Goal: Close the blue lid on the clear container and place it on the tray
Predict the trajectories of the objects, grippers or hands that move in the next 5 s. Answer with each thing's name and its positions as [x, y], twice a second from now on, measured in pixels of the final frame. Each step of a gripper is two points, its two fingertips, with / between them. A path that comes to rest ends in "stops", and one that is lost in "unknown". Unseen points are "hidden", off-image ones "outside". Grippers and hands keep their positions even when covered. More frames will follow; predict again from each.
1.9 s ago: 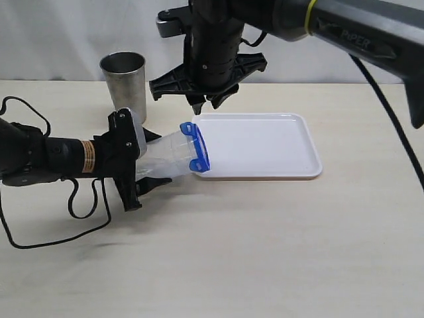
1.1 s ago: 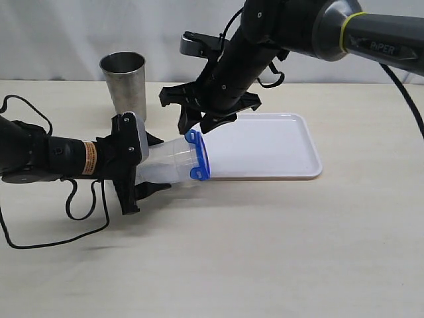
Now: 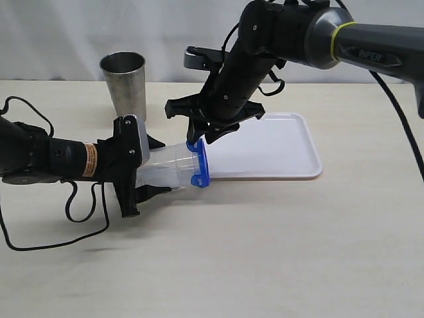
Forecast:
clear container with blue lid: [169, 166] [168, 167] [166, 167] [164, 167] [163, 166] [163, 166] [162, 165] [163, 164] [162, 163] [170, 165] [181, 160]
white rectangular tray: [255, 146] [258, 144] [263, 153] [268, 161] [273, 172] [279, 179] [281, 182] stops
robot's left gripper: [164, 149]/[170, 187] [164, 149]/[170, 188] [163, 149]/[169, 188] [161, 149]/[167, 187] [160, 148]/[167, 187] [161, 148]/[168, 185] [160, 148]/[169, 184] [160, 147]/[169, 183] [162, 146]/[171, 181] [172, 143]/[181, 178] [169, 146]/[177, 182]
robot's right gripper: [189, 141]/[207, 141] [193, 146]/[199, 146] [191, 148]/[197, 147] [188, 148]/[193, 147] [187, 153]/[193, 151] [187, 153]/[192, 151] [188, 154]/[190, 153] [188, 149]/[190, 148] [187, 168]/[189, 167] [188, 183]/[190, 182] [221, 104]/[223, 103]

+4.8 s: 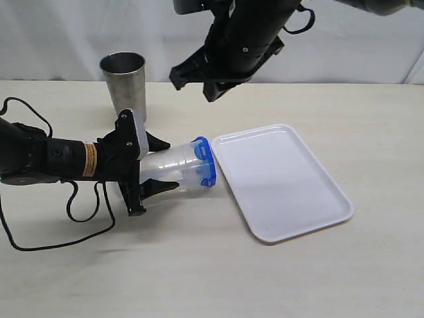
clear container with blue lid: [176, 167] [190, 151] [212, 142] [221, 128] [279, 96] [289, 106] [283, 126] [278, 136] [273, 130] [268, 123] [269, 119]
robot's left gripper: [169, 149]/[178, 184] [180, 133]/[190, 170] [207, 126]/[215, 167] [211, 113]/[224, 152] [261, 79]/[279, 114] [267, 98]/[290, 125] [267, 119]/[287, 146] [267, 128]/[286, 154] [269, 134]/[288, 162] [256, 113]/[271, 146] [267, 102]/[259, 139]
robot's right gripper: [208, 98]/[211, 97] [278, 86]/[280, 86] [270, 129]/[272, 129] [267, 105]/[269, 106] [324, 35]/[327, 35] [318, 84]/[320, 85] [311, 86]/[313, 86] [317, 83]/[319, 83] [311, 99]/[313, 99] [321, 66]/[324, 66] outside

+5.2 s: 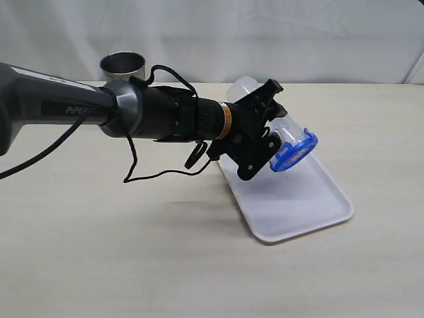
clear container with blue lid: [272, 124] [293, 118] [298, 136] [302, 153] [301, 155] [297, 157] stops
robot's left gripper: [284, 110]/[260, 138] [295, 94]/[289, 134] [322, 112]/[338, 144] [293, 140]/[306, 167] [292, 141]/[305, 168] [286, 145]/[295, 175] [264, 137]/[273, 178] [241, 121]/[243, 132] [180, 55]/[180, 55] [88, 16]/[88, 16] outside
robot's right gripper: outside outside outside [378, 25]/[381, 25] [334, 93]/[336, 93] [308, 127]/[310, 127] [303, 128]/[306, 128] [325, 80]/[327, 80] outside outside outside

